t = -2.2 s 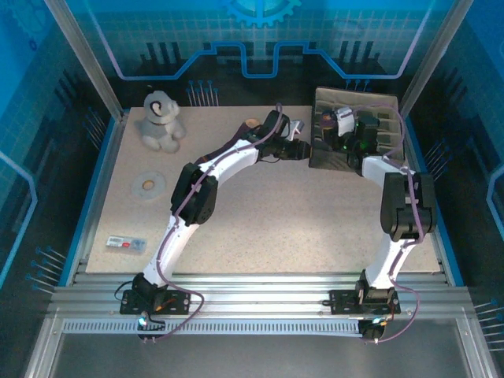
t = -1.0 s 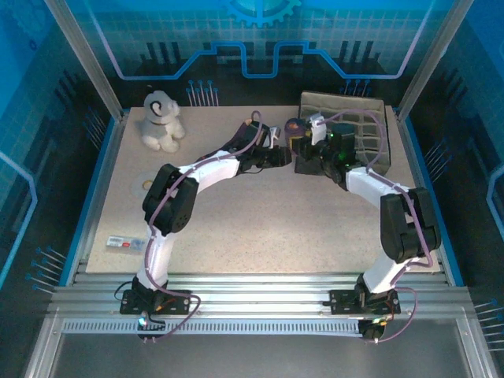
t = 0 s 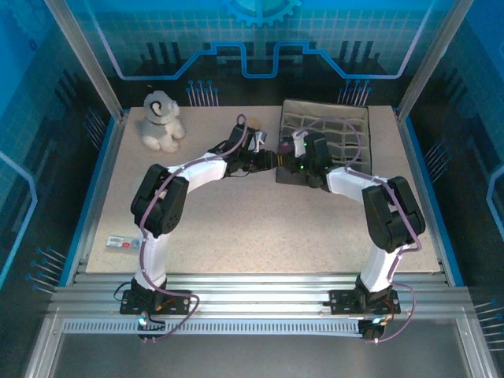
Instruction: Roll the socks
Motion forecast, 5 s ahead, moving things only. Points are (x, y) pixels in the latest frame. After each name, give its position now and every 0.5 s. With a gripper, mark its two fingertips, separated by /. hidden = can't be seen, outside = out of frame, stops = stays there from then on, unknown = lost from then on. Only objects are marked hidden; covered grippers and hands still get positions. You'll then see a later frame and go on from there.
grey fabric organizer box: (324, 143) (321, 145) (320, 146) (320, 146) (318, 147) (317, 150) (317, 150) (319, 154) (318, 155) (318, 155) (329, 149)
rolled purple sock: (286, 150) (283, 152) (283, 153) (283, 157) (282, 162) (281, 168) (282, 169) (288, 179) hidden hidden hidden
robot's left gripper: (271, 161)/(278, 160) (268, 164)/(275, 162) (266, 155)/(272, 153) (276, 135)/(283, 132) (283, 147)/(288, 147) (283, 152)/(287, 152) (283, 152)/(288, 152) (289, 164)/(294, 165) (270, 148)/(278, 150) (211, 141)/(219, 141) (206, 149)/(212, 148)
robot's right gripper: (285, 156)/(291, 155) (282, 159)/(288, 157) (281, 158)/(286, 157) (281, 162)/(286, 160) (277, 165)/(287, 162) (278, 161)/(291, 158) (288, 158)/(302, 156) (307, 153)/(322, 154) (297, 164)/(313, 163) (244, 185)/(258, 181) (264, 183)/(278, 180)

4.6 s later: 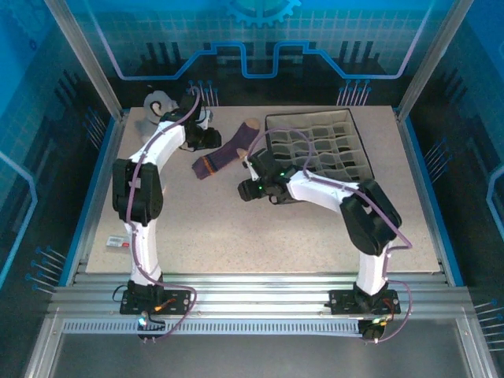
grey fabric organizer box: (317, 155) (332, 148) (336, 146) stops
purple sock with tan toe: (228, 150) (228, 150) (228, 150) (228, 150) (228, 150) (238, 157) (251, 179) (259, 193) (262, 195) stops
robot's left gripper: (209, 142)/(217, 142) (206, 150)/(212, 150) (208, 161)/(214, 160) (192, 158)/(198, 157) (189, 161)/(195, 160) (191, 176)/(196, 174) (210, 184)/(215, 183) (216, 198)/(221, 198) (217, 201)/(222, 201) (217, 201)/(222, 202) (238, 202)/(243, 210)
robot's right gripper: (244, 189)/(257, 185) (272, 180)/(286, 177) (268, 178)/(282, 175) (219, 162)/(229, 159) (205, 166)/(214, 163) (221, 176)/(231, 173) (245, 201)/(253, 197) (262, 220)/(269, 211) (256, 236)/(259, 223) (251, 232)/(252, 229) (256, 223)/(256, 222)

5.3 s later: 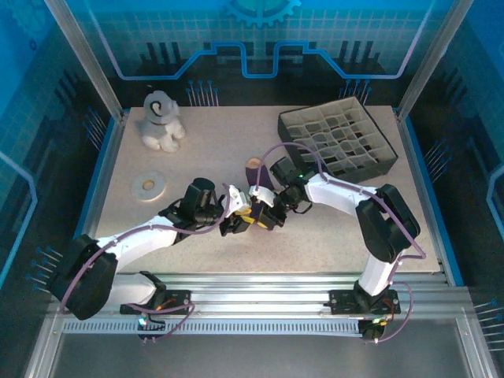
robot's left gripper: (250, 209)/(253, 217) (255, 215)/(257, 224) (259, 220)/(259, 222) (260, 222)/(260, 222) (258, 218)/(258, 218) (256, 218)/(256, 218) (256, 217)/(256, 217) (252, 219)/(253, 220) (250, 217)/(254, 225) (260, 219)/(260, 220) (260, 221)/(260, 221)
robot's right gripper: (259, 222)/(260, 222) (262, 224)/(262, 223) (263, 225)/(263, 224) (263, 225)/(268, 218) (265, 228)/(273, 221) (264, 225)/(272, 219) (265, 229)/(269, 225) (267, 226)/(268, 226) (268, 227)/(269, 227) (268, 228)/(268, 228) (268, 223)/(275, 217)

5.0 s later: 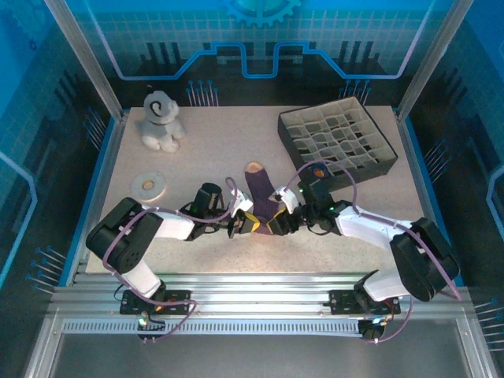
robot's left gripper: (260, 221)/(260, 221) (260, 221)/(260, 221) (258, 218)/(258, 218) (258, 215)/(258, 215) (250, 208)/(254, 218) (255, 213)/(257, 227) (256, 210)/(259, 236) (251, 196)/(256, 224) (245, 209)/(246, 235) (250, 216)/(248, 236) (254, 212)/(253, 232)
robot's right gripper: (268, 224)/(275, 218) (265, 228)/(273, 222) (262, 236)/(268, 229) (265, 231)/(265, 231) (267, 230)/(267, 229) (265, 232)/(265, 232) (266, 235)/(266, 235) (265, 234)/(265, 234) (262, 237)/(262, 237) (264, 238)/(264, 238) (269, 230)/(269, 230)

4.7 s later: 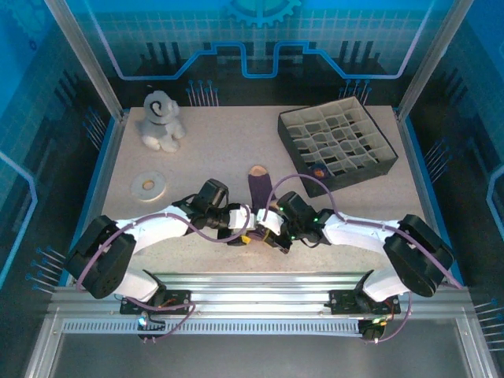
robot's left gripper: (251, 216)/(250, 236) (255, 212)/(254, 232) (257, 209)/(256, 229) (259, 213)/(259, 223) (259, 217)/(259, 219) (258, 221)/(258, 221) (255, 230)/(255, 230) (254, 228)/(255, 229) (247, 207)/(253, 219) (254, 227)/(252, 240) (258, 229)/(254, 241)
robot's right gripper: (265, 238)/(265, 238) (269, 230)/(269, 230) (268, 231)/(268, 231) (268, 230)/(268, 230) (270, 226)/(270, 226) (269, 230)/(269, 230) (271, 236)/(271, 236) stops

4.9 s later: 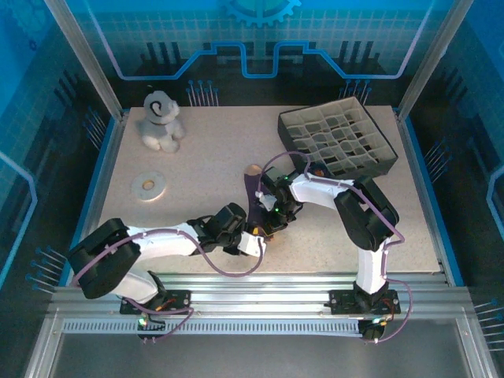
robot's left gripper: (257, 231)/(253, 242) (258, 228)/(254, 238) (253, 229)/(253, 229) (249, 230)/(249, 230) (248, 228)/(248, 228) (247, 230)/(247, 230) (247, 229)/(247, 229) (247, 229)/(247, 229) (247, 216)/(247, 224) (242, 205)/(244, 216) (245, 207)/(250, 222)
robot's right gripper: (269, 235)/(269, 234) (268, 235)/(270, 234) (264, 235)/(271, 232) (279, 226)/(288, 222) (275, 229)/(282, 220) (260, 243)/(264, 229) (251, 240)/(255, 227) (255, 232)/(255, 232) (253, 235)/(253, 235) (256, 230)/(256, 230) (264, 230)/(264, 230)

